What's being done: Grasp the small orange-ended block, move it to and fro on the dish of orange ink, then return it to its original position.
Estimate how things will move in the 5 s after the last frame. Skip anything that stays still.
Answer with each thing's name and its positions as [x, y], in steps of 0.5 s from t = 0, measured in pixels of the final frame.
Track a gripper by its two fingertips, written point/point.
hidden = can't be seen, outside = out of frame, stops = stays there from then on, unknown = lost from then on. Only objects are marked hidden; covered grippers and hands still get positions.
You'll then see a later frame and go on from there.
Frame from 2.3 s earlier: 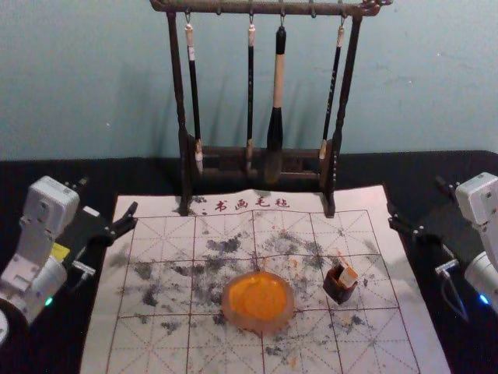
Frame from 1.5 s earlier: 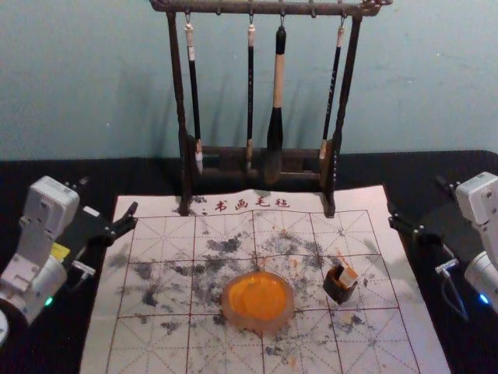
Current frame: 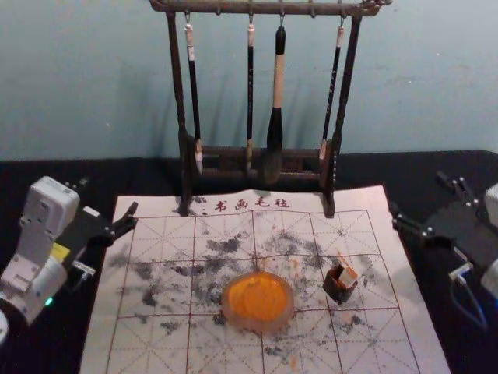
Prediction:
small orange ink block: [345, 283] [345, 283] [345, 283] [345, 283] [345, 283] [345, 283] [345, 283] [345, 283] [348, 280] [348, 280] [350, 268]
robot's right gripper: [392, 204]/[437, 175] [364, 255]/[401, 217] [339, 282]/[372, 246] [334, 288]/[367, 252] [332, 286]/[365, 251] [333, 286]/[365, 252] [334, 284]/[363, 253] [340, 277]/[356, 260] [348, 272]/[353, 267] [348, 272]/[353, 267] [351, 265]/[355, 261]

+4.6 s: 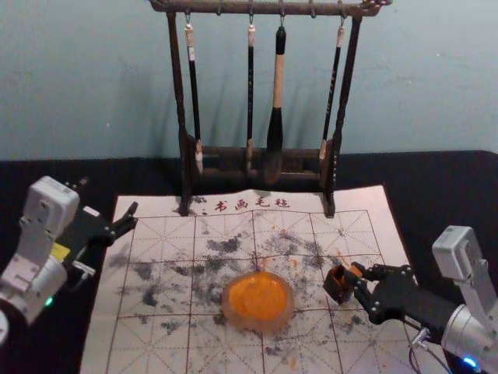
small orange ink block: [348, 280] [351, 265] [354, 249] [339, 247] [304, 269] [283, 292] [271, 301] [263, 298] [262, 290] [268, 282] [273, 291]
robot's right gripper: [348, 272]/[353, 267] [352, 264]/[356, 260] [362, 244]/[367, 240] [345, 230]/[349, 226] [301, 267]/[304, 261] [285, 286]/[288, 280] [272, 295]/[275, 288] [263, 290]/[265, 283] [260, 283]/[262, 276] [267, 274]/[270, 268] [272, 284]/[274, 277]

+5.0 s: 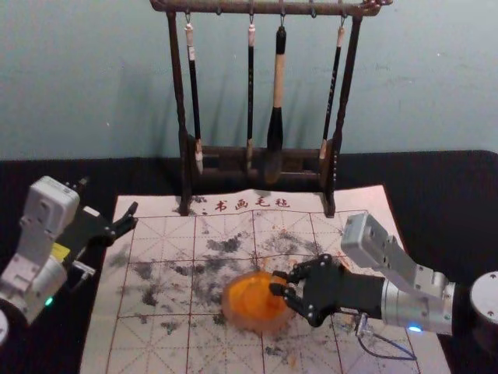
small orange ink block: [273, 291] [264, 301] [257, 291] [263, 280] [273, 282] [270, 292] [261, 295] [255, 291] [259, 288] [267, 291] [268, 297]
robot's right gripper: [272, 284]/[274, 277] [261, 294]/[263, 288] [253, 284]/[255, 277] [261, 272]/[263, 266] [273, 273]/[275, 266] [268, 286]/[270, 279] [255, 291]/[257, 285] [250, 286]/[252, 280] [259, 276]/[261, 270] [272, 278]/[274, 272] [266, 294]/[268, 287]

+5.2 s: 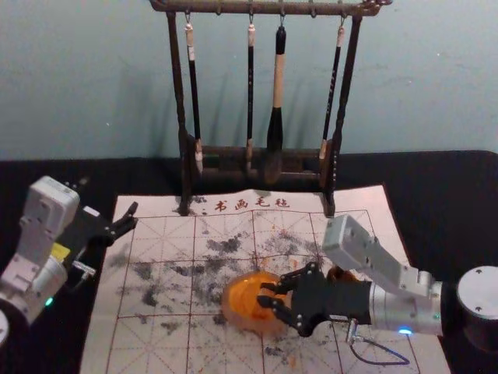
small orange ink block: [263, 301] [258, 293] [267, 283] [281, 286] [286, 277] [295, 270] [317, 269] [339, 269] [351, 270] [348, 273] [345, 277]
robot's right gripper: [260, 297]/[262, 290] [255, 288]/[257, 282] [266, 276]/[268, 270] [280, 280]/[282, 274] [277, 282]/[279, 276] [305, 251]/[307, 245] [355, 237]/[358, 231] [358, 252]/[361, 246] [351, 262]/[354, 257] [348, 262]/[351, 257] [344, 269]/[347, 264]

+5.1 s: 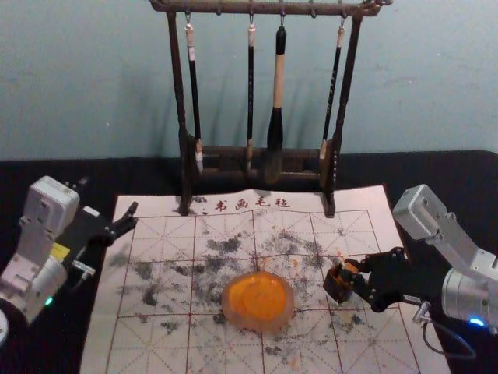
robot's right gripper: [343, 270]/[347, 265] [343, 271]/[346, 266] [343, 271]/[346, 266] [339, 274]/[347, 262] [332, 284]/[352, 253] [330, 289]/[355, 249] [337, 239]/[370, 203] [379, 225]/[421, 198] [389, 238]/[432, 214] stops

